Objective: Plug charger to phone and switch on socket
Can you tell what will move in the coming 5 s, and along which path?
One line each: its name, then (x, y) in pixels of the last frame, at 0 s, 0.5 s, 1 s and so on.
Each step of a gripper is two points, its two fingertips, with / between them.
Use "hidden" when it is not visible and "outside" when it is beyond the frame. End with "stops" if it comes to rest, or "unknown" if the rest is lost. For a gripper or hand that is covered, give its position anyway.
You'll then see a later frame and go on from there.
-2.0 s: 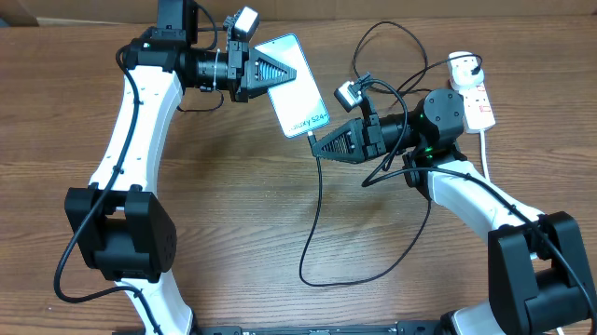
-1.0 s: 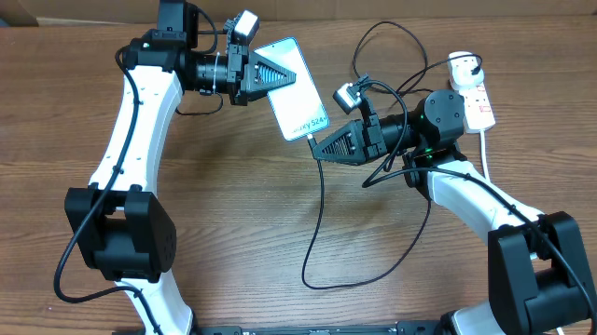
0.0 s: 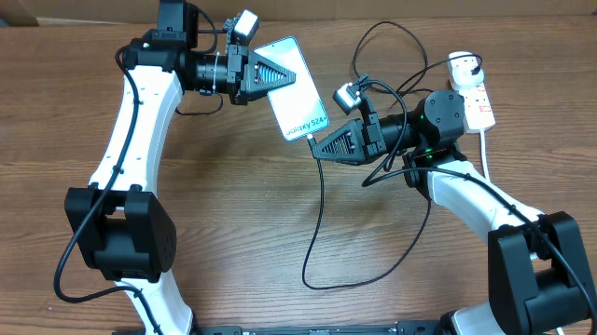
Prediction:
blue-screen smartphone: (291, 88) (291, 89) (291, 89) (291, 89) (291, 94) (291, 96) (291, 97) (292, 97) (293, 96) (292, 98) (291, 102)
robot's left gripper: (294, 79)/(294, 79) (294, 80)/(294, 80) (294, 80)/(294, 80) (294, 80)/(294, 80) (294, 86)/(294, 86) (294, 87)/(294, 87) (293, 89)/(293, 89) (293, 90)/(293, 90) (294, 87)/(294, 87) (294, 88)/(294, 88) (291, 98)/(291, 98)

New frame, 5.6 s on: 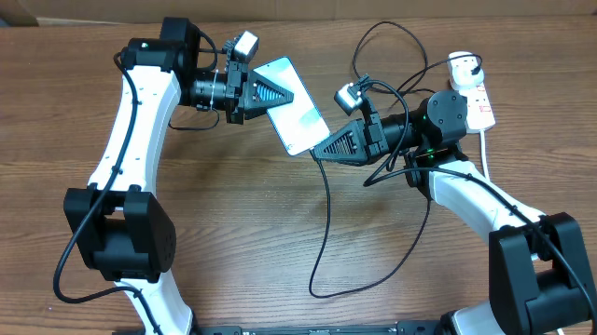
blue-screen smartphone: (291, 106) (290, 110) (285, 92) (272, 79) (271, 77) (277, 84) (298, 82) (308, 100) (313, 111) (311, 115) (309, 117)
black charger cable plug: (313, 154) (313, 159) (310, 141) (297, 127) (295, 123) (297, 126) (318, 122) (327, 137) (331, 145) (329, 146) (323, 149)
robot's left gripper: (292, 98)/(292, 98) (290, 102)/(290, 102) (288, 89)/(289, 89) (270, 72)/(270, 72) (272, 74)/(272, 74) (279, 80)/(280, 80) (298, 75)/(298, 75) (307, 97)/(307, 97) (311, 107)/(311, 107) (304, 109)/(307, 107) (296, 113)/(304, 108)
robot's right gripper: (316, 152)/(316, 152) (316, 150)/(315, 151) (317, 137)/(313, 145) (332, 126)/(327, 137) (332, 128)/(331, 135) (342, 132)/(357, 151) (363, 107)/(395, 123) stops

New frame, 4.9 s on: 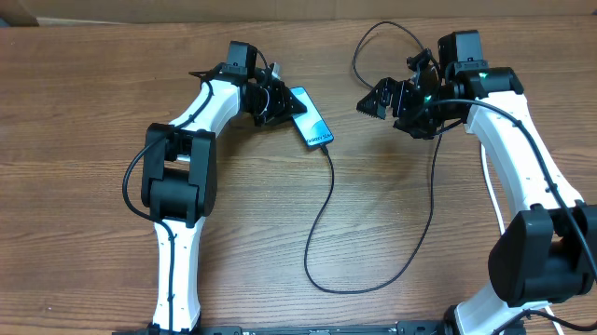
robot's left gripper: (297, 114)/(303, 110) (282, 107)/(296, 99) (242, 100)/(268, 88) (184, 36)/(228, 22) (135, 82)/(195, 68) (108, 159)/(171, 140) (149, 159)/(196, 137) (160, 155)/(205, 133) stops
robot's right gripper: (361, 108)/(394, 123) (361, 109)/(394, 125) (363, 110)/(396, 125) (383, 109)/(423, 123) (406, 122)/(453, 135) (478, 87)/(520, 120) (512, 68)/(549, 105) (511, 62)/(547, 94) (501, 82)/(538, 106) (489, 83)/(530, 99) (492, 81)/(528, 102)

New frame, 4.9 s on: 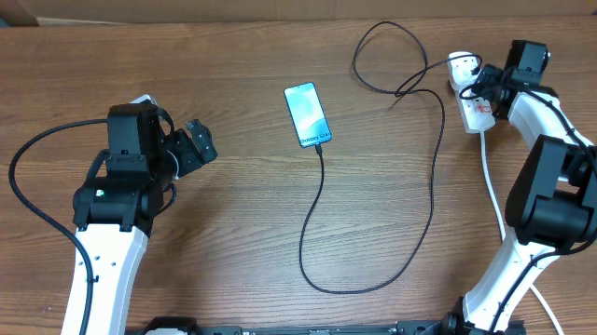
robot's right gripper: (489, 82)/(528, 100) (495, 80)/(528, 104) (488, 88)/(521, 111) (484, 86)/(516, 110) (483, 87)/(515, 111) (482, 89)/(513, 113) (479, 91)/(510, 115) (472, 93)/(503, 117) (514, 58)/(554, 89) (531, 90)/(578, 126) (472, 137)/(523, 161)

